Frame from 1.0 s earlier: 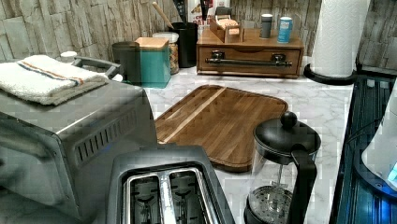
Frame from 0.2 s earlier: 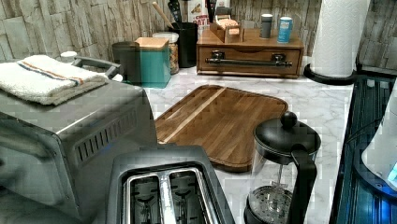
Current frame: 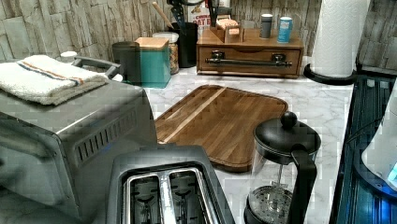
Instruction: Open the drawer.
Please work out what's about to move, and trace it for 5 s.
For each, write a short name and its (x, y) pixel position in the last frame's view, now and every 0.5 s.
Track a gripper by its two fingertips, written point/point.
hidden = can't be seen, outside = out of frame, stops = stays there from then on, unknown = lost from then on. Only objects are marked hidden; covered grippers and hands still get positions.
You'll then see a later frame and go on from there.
robot gripper: (183, 29)/(214, 27) (203, 40)/(220, 32) (219, 40)/(228, 32) (230, 46)/(236, 36) (231, 61)/(236, 48) (232, 58)/(237, 45) (233, 54)/(239, 42) (237, 68)/(243, 54) (242, 82)/(247, 65) (247, 86)/(251, 69) (248, 86)/(252, 69)

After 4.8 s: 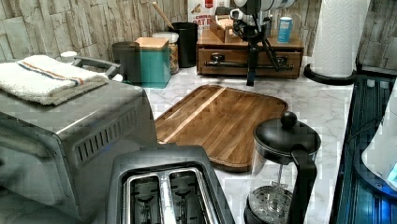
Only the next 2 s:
wooden drawer with metal handle: (249, 62) (249, 63) (250, 67) (250, 71) (251, 74)
robot gripper: (250, 85)/(253, 69) (246, 88)/(251, 71) (246, 96)/(250, 78) (245, 104)/(250, 84) (245, 109)/(250, 88)

